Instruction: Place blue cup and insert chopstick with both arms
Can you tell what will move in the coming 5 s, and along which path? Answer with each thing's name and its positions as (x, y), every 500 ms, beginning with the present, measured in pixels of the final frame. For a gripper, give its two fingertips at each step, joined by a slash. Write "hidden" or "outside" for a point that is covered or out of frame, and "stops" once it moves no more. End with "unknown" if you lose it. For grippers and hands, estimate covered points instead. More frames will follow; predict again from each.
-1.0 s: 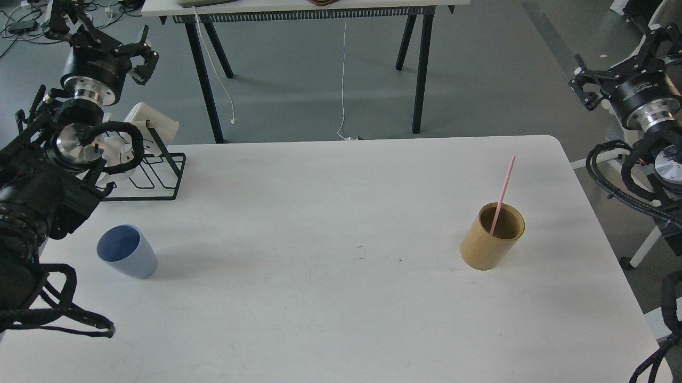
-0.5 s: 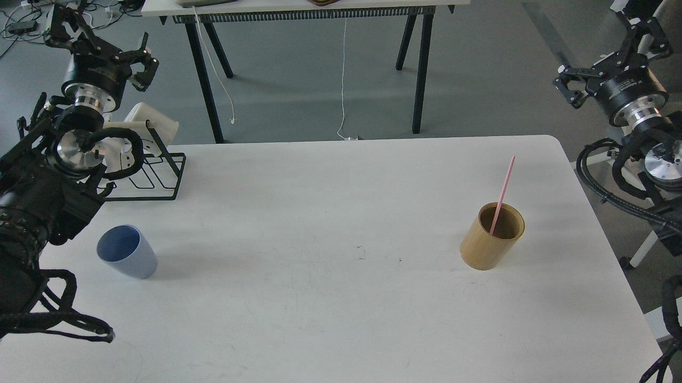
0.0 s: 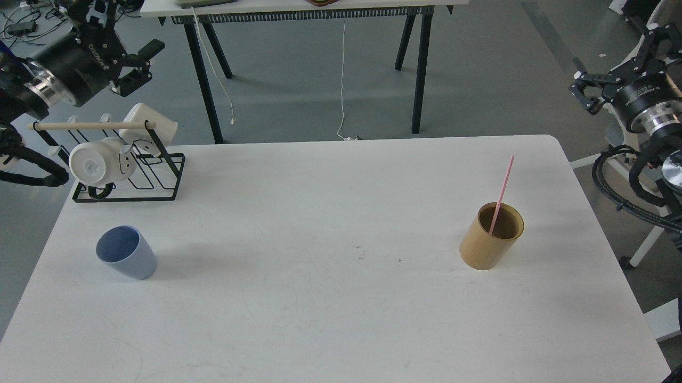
blue cup: (128, 252) (128, 252) (128, 252) (128, 252) (128, 252) (146, 243) (263, 175) (332, 243) (339, 263) (340, 268) (340, 268)
robot's left gripper: outside/(164, 49) (149, 153)/(123, 163) (110, 215)/(84, 207) (127, 226)/(105, 218) (122, 235)/(109, 231) (111, 235)/(110, 234) (234, 149)/(233, 148) (327, 224)/(326, 221) (335, 242)/(333, 238) (340, 255)/(324, 221) (328, 57)/(306, 66)
robot's right gripper: (635, 18)/(579, 54) (646, 36)/(589, 69) (654, 16)/(593, 50) (648, 0)/(585, 36) (646, 0)/(584, 36) outside/(586, 36) outside outside outside outside outside/(633, 28)

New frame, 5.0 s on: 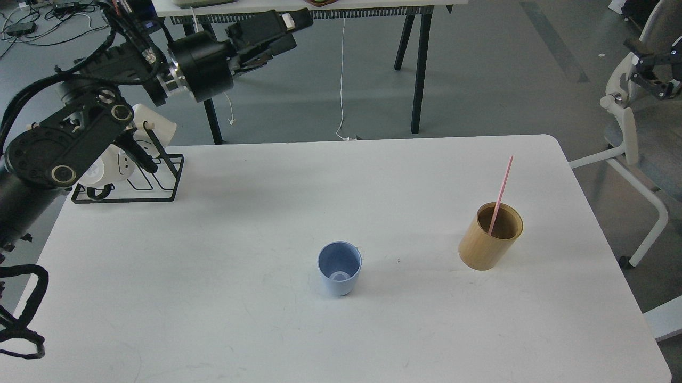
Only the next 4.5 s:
pink chopstick: (500, 204) (500, 204) (500, 204) (508, 196) (518, 186) (456, 195) (393, 203) (339, 213) (339, 237) (339, 237)
robot's left gripper: (314, 34)/(296, 52) outside/(203, 2) outside/(163, 32) (106, 5)/(160, 38) (105, 2)/(159, 36) outside/(151, 31) outside/(147, 31) stops
robot's right gripper: outside/(631, 34) (570, 84)/(587, 113) (509, 167)/(535, 167) (498, 189)/(502, 189) (513, 169)/(515, 168) (474, 61)/(476, 61) (349, 168)/(351, 167) (331, 190)/(336, 188) (327, 201)/(351, 191) (385, 50)/(408, 73)

